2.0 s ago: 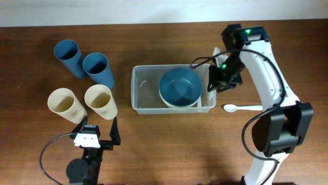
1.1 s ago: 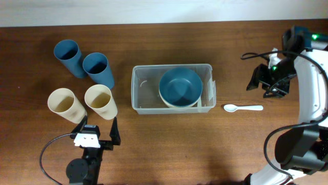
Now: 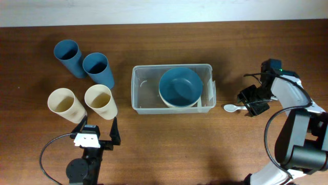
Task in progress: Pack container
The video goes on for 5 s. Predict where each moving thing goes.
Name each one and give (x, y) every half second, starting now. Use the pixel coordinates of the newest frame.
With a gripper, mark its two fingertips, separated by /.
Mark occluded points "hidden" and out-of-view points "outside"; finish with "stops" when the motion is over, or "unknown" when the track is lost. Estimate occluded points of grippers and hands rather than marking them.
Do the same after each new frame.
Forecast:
white plastic spoon: (243, 108) (243, 108) (243, 107) (243, 107) (243, 102) (244, 86) (226, 74) (209, 79) (209, 86) stops
robot's right gripper: (238, 103)/(244, 113) (235, 103)/(240, 111) (236, 105)/(240, 111) (238, 107)/(238, 108) (239, 107)/(239, 107) (243, 86)/(243, 86) (222, 77)/(222, 77) (207, 79)/(208, 79) (204, 86)/(210, 87) (234, 70)/(250, 79) (274, 77)/(292, 96)

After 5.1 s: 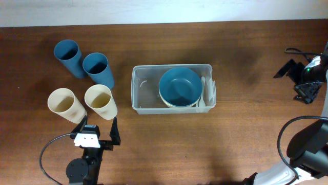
robot's left gripper: (87, 116)/(114, 118) (88, 109)/(119, 117) (85, 83)/(116, 89) (100, 95)/(124, 94) (108, 102)/(130, 103) (112, 104)/(117, 104) (113, 103)/(113, 103) (120, 89)/(120, 89) (130, 67)/(130, 67) (147, 76)/(147, 76) (154, 74)/(154, 74)

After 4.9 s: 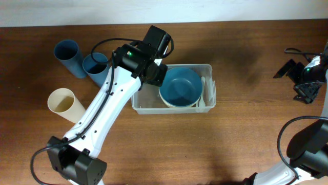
robot's left gripper: (153, 74)/(153, 74) (157, 79)/(157, 79) (158, 83)/(158, 83) (153, 78)/(164, 82) (147, 65)/(160, 69) (120, 64)/(138, 66) (78, 94)/(97, 90) (61, 105)/(77, 96) (66, 98)/(80, 90) (75, 105)/(87, 99) (83, 105)/(84, 105)

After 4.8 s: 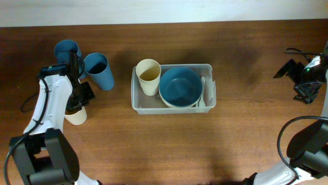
cream cup: (72, 109) (72, 107) (69, 104) (106, 65) (132, 46) (140, 53) (145, 65) (148, 71) stops
robot's left gripper: (83, 104)/(83, 104) (85, 105)/(86, 105) (79, 101)/(80, 101) (110, 70)/(111, 71) (144, 49)/(145, 49) (145, 56)/(146, 56) (153, 67)/(154, 67) (153, 71)/(153, 71) (148, 68)/(159, 72) (135, 60)/(149, 63) (99, 54)/(113, 53)

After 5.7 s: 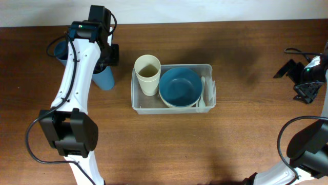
blue cup: (98, 71) (100, 71) (100, 70) (101, 58) (106, 61) (109, 79) hidden hidden (148, 95) stops
robot's left gripper: (100, 61)/(113, 61) (108, 70)/(111, 70) (110, 71)/(111, 71) (104, 51)/(105, 51) (126, 54)/(127, 54) (122, 90)/(123, 90) (142, 81)/(143, 81) (149, 88)/(150, 89) (145, 91)/(155, 95) (145, 88)/(157, 93) (137, 73)/(153, 79)

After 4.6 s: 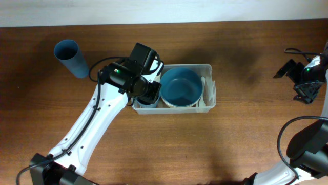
blue cup: (71, 59) (71, 59) (71, 59) (71, 59) (71, 59) (71, 58) (72, 58) (80, 59) (97, 61) (113, 66) (126, 76)
robot's left gripper: (145, 89)/(157, 93) (125, 62)/(144, 68) (61, 36)/(85, 30) (69, 42)/(89, 37) (64, 49)/(83, 43) (72, 54)/(85, 50) (81, 56)/(81, 56) (91, 64)/(91, 64) (96, 55)/(96, 55) (135, 74)/(135, 74) (146, 89)/(146, 89)

